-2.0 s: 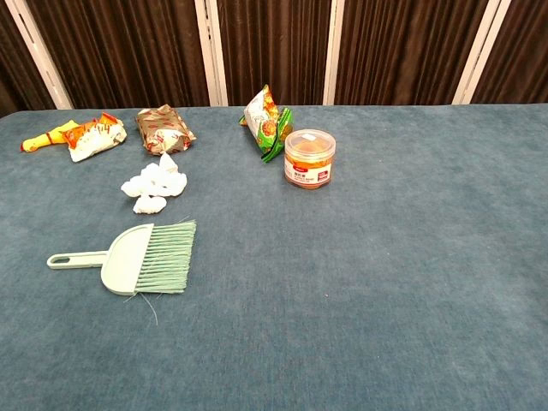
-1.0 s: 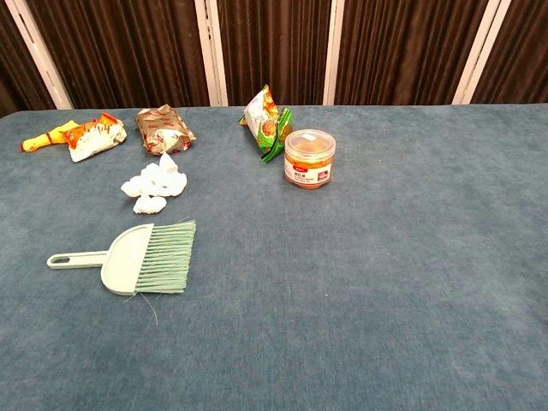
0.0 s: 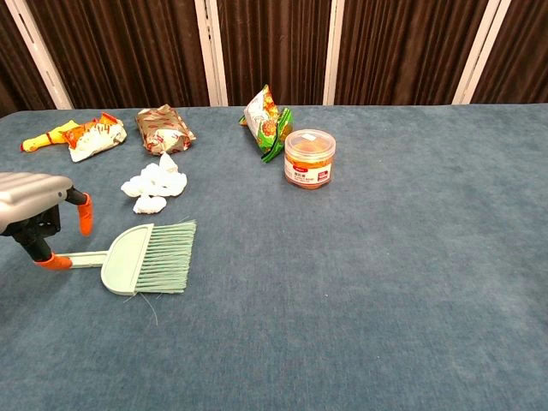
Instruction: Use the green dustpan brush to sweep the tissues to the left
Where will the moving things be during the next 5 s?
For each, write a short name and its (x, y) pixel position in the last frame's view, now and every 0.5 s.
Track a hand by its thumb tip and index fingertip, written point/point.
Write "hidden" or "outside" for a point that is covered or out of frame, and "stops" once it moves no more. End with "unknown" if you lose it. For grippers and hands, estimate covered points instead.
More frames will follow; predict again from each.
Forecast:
green dustpan brush: (137, 259) (137, 259) (137, 259) (135, 212) (171, 141) (174, 122) (171, 119) (192, 140) (149, 167) (27, 131) (79, 104)
small crumpled white tissue: (150, 204) (150, 204) (150, 204) hidden (150, 204) (150, 204) (150, 204) (150, 204) (148, 204) (80, 215) (63, 218)
crumpled white tissue: (139, 186) (139, 186) (139, 186) hidden (139, 186) (139, 186) (139, 186) (139, 186) hidden (98, 182) (98, 184)
pointed crumpled white tissue: (161, 170) (161, 170) (161, 170) (161, 170) (161, 170) (161, 170) (161, 170) (161, 170) hidden (127, 171) (127, 171)
crumpled white tissue: (171, 184) (171, 184) (171, 184) (171, 184) (171, 184) (171, 184) (171, 184) (171, 184) hidden (173, 197) (171, 190)
left robot hand: (69, 263)/(86, 233) (84, 276)/(98, 249) (86, 276)/(98, 251) (82, 207)/(90, 187) (122, 132)/(129, 113) (131, 106)/(138, 90) (131, 100)/(139, 86) (153, 127)/(159, 114) (107, 158)/(112, 145) outside (28, 98)/(33, 83)

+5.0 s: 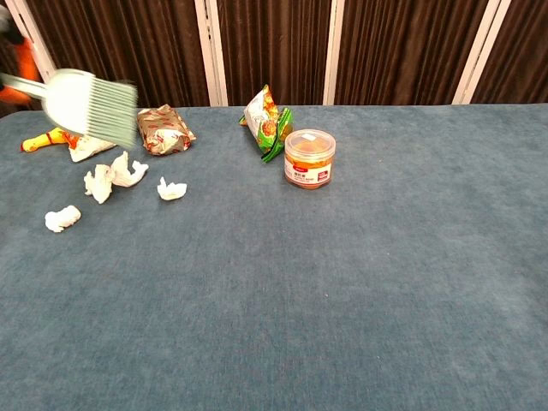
green dustpan brush: (79, 104) (178, 186) (69, 164) (33, 107) (115, 158) (80, 163) (49, 124) (88, 169) (36, 191) (4, 129) (52, 140)
small crumpled white tissue: (63, 218) (63, 218) (63, 218) (63, 218) (63, 218) (63, 218) (63, 218) (63, 218) hidden (39, 194) (58, 199)
crumpled white tissue: (98, 184) (98, 184) hidden (57, 193) (54, 198) (51, 197) (42, 196) (39, 196) hidden (15, 182) (20, 183)
pointed crumpled white tissue: (127, 171) (127, 171) (120, 170) (113, 170) (113, 170) hidden (54, 172) stops
crumpled white tissue: (171, 190) hidden (125, 182) (122, 193) (119, 196) hidden (52, 205) (52, 205) hidden (18, 198) (12, 203)
left robot hand: (28, 98)/(33, 83) (136, 180)/(140, 164) (22, 154)/(27, 139) outside (69, 152)/(74, 137) (46, 173)/(51, 158) outside (55, 176)/(61, 161) outside outside (9, 146)/(15, 128)

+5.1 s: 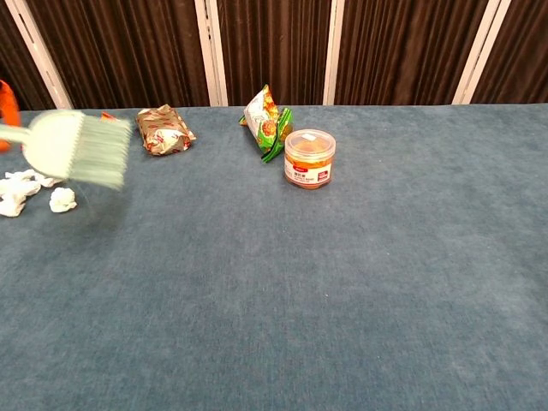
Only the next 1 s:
green dustpan brush: (65, 146) (143, 263) (141, 271)
left robot hand: (9, 146)/(15, 128) (80, 241)/(103, 195) outside

